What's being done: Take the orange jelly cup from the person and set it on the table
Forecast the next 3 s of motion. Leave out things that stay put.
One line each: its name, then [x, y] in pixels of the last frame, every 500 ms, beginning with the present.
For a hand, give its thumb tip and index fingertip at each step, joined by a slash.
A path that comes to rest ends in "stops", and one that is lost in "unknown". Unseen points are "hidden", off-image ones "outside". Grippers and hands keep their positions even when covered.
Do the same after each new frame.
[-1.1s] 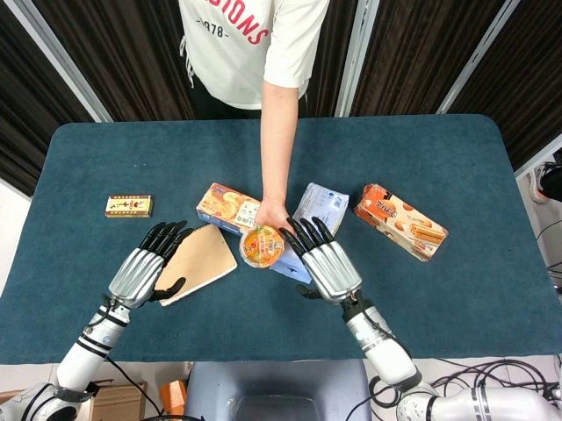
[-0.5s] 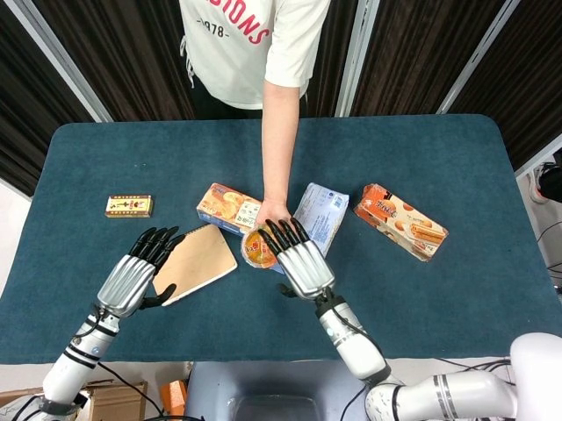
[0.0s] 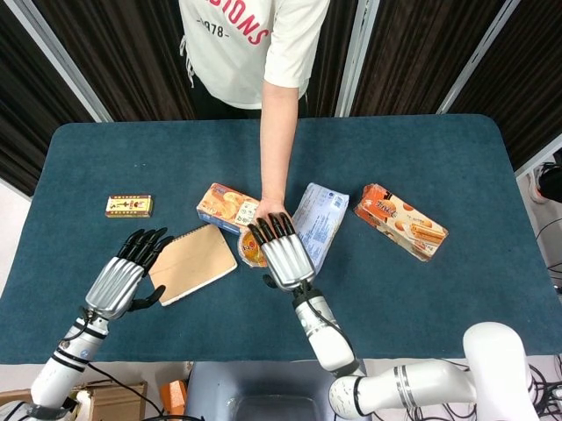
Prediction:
orange jelly cup: [260, 246] [265, 250] [294, 249] [356, 268] [386, 291] [387, 291] [391, 286]
left robot hand: [163, 287]/[172, 237] [158, 289]/[166, 239] [148, 294]/[156, 244] [136, 319]/[146, 270] [128, 346]/[138, 299] [113, 357]/[120, 308] [96, 367]/[100, 316]
right robot hand: [264, 277]/[249, 225] [261, 273]/[251, 230] [290, 272]/[283, 226] [353, 290]/[346, 246] [386, 316]/[377, 271] [423, 330]/[419, 276] [469, 338]/[478, 281]
human hand: [292, 235]/[269, 258] [305, 242]/[278, 262] [300, 238]/[273, 259] [302, 238]/[272, 259] [304, 233]/[274, 255] stops

